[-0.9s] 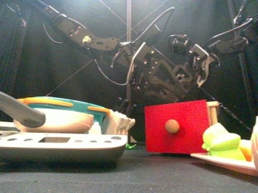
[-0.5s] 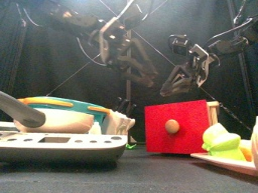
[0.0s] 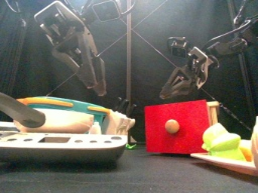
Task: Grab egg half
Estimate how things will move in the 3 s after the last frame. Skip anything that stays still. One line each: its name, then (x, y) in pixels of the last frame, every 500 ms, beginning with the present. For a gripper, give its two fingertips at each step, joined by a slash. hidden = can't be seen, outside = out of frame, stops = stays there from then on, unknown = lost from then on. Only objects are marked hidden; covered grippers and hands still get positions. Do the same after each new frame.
white egg half: hidden hidden hidden hidden (62, 114) (65, 115) (68, 115)
left gripper: (100, 95)/(105, 94) (67, 101)/(83, 106) (58, 112)/(76, 114) (52, 120)/(72, 121) (52, 123)/(73, 123) (55, 123)/(73, 123) (60, 122)/(72, 122)
right gripper: (160, 96)/(163, 98) (160, 96)/(163, 99) (159, 97)/(162, 100) (158, 98)/(161, 101) (158, 99)/(161, 101) stops

